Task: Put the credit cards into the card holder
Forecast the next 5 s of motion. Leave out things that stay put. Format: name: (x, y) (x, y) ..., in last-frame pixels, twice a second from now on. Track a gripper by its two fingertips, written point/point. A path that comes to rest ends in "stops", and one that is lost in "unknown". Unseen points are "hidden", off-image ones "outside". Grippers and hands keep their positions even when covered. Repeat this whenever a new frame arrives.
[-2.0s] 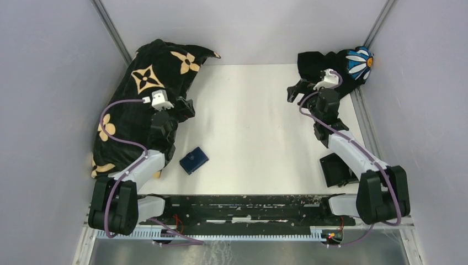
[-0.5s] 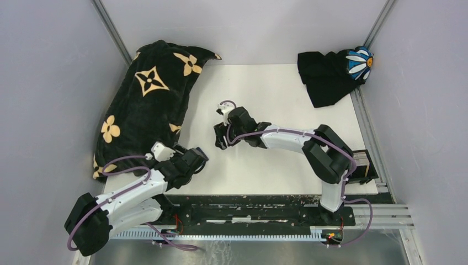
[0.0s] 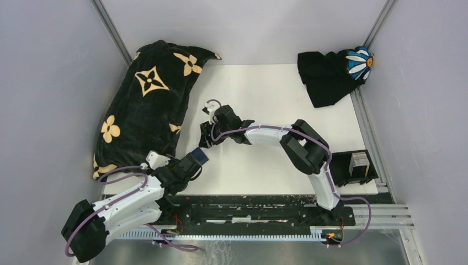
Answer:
navy blue card holder: (194, 160) (193, 160) (195, 161) (211, 152) (227, 142) (231, 143) (230, 143) hidden hidden hidden (227, 134)
robot's left gripper: (177, 168)/(181, 162) (178, 168)/(180, 166) (179, 165)/(180, 163) (185, 156)/(191, 147) (199, 151)/(213, 145) (209, 145)/(221, 141) (212, 140)/(220, 136) (216, 138)/(220, 135) (220, 136)/(220, 136) (220, 134)/(220, 134) (221, 131)/(221, 131)
robot's right gripper: (199, 146)/(207, 141) (197, 154)/(202, 151) (200, 153)/(200, 153) (221, 146)/(221, 146) (237, 140)/(237, 140) (237, 145)/(245, 146) (230, 140)/(238, 135) (228, 145)/(236, 138) (230, 141)/(237, 134) (231, 137)/(238, 130) (232, 131)/(237, 125)

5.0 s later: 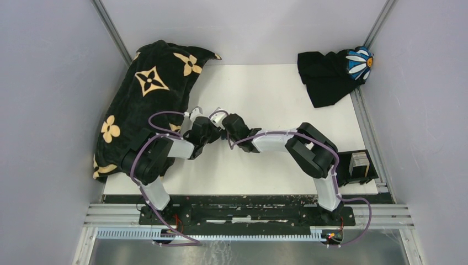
navy blue card holder: (227, 134) (231, 132) (234, 132) (238, 130) stops
robot's left gripper: (221, 131)/(221, 131) (211, 137)/(217, 134) (217, 140)/(220, 138) (222, 133)/(225, 131) (226, 125)/(229, 123) (229, 120)/(233, 118) (215, 130)/(222, 126) (221, 132)/(229, 129) (224, 129)/(232, 125) (227, 125)/(235, 121) (228, 124)/(235, 121)
robot's right gripper: (232, 131)/(237, 125) (232, 128)/(233, 127) (237, 126)/(241, 123) (250, 122)/(250, 122) (250, 130)/(250, 130) (246, 137)/(247, 136) (241, 129)/(247, 126) (238, 133)/(246, 128) (239, 131)/(247, 126) stops

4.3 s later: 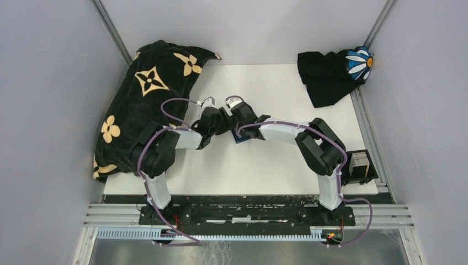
navy blue card holder: (241, 131) (241, 130) (242, 130) (243, 129) (244, 129) (245, 129) (247, 130) (248, 129) (249, 129) stops
robot's left gripper: (226, 126)/(235, 122) (227, 124)/(235, 121) (228, 125)/(236, 122) (229, 125)/(237, 122) (232, 126)/(238, 124) (232, 126)/(238, 124) (234, 126)/(239, 124) (235, 125)/(241, 123) stops
robot's right gripper: (240, 130)/(248, 125) (241, 129)/(249, 124) (242, 129)/(250, 124) (243, 128)/(250, 124) (245, 127)/(250, 125) (247, 126)/(250, 125) (250, 126)/(252, 126) (253, 125)/(254, 125) (249, 130)/(262, 128) (248, 130)/(260, 125) (249, 125)/(260, 121)

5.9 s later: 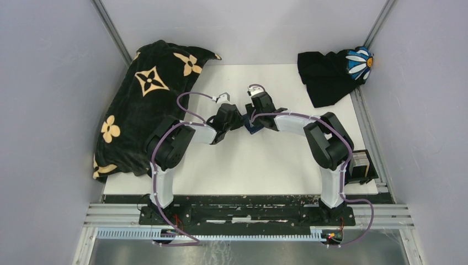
robot's right gripper: (252, 120)/(261, 117) (255, 119)/(261, 117) (256, 118)/(261, 117) (258, 115)/(261, 116) (258, 117)/(264, 118) (253, 117)/(261, 115) (255, 118)/(264, 115) (255, 116)/(263, 112) (255, 114)/(260, 112) (256, 113)/(260, 112) (261, 109)/(264, 109)

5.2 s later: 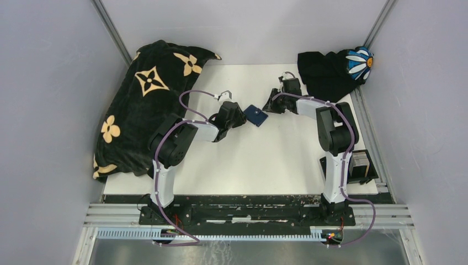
robot's right gripper: (263, 109)/(266, 110) (254, 105)/(262, 103) (254, 113)/(262, 108) (252, 115)/(260, 109) (254, 114)/(261, 108) (258, 113)/(263, 109) (257, 112)/(261, 110) (255, 112)/(258, 112) (253, 115)/(255, 115) (249, 117)/(255, 117) (250, 120)/(256, 117)

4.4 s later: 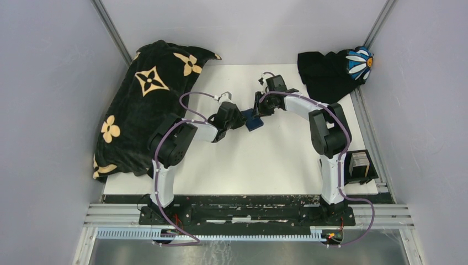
robot's left gripper: (245, 122)/(246, 122) (246, 122)/(247, 122) (247, 123)/(248, 122) (247, 123)/(248, 122) (247, 122)/(247, 122) (247, 122)/(247, 122) (247, 122)/(247, 122) (245, 126)/(246, 125) (237, 129)/(243, 126) (231, 135)/(239, 133) (245, 142)/(254, 141)
robot's right gripper: (251, 116)/(256, 116) (248, 119)/(254, 116) (252, 121)/(258, 118) (254, 118)/(260, 114) (254, 117)/(257, 115) (255, 116)/(257, 116) (261, 112)/(261, 112) (267, 117)/(268, 117) (275, 121)/(280, 123) (276, 109)/(296, 111) (298, 111)/(316, 118)

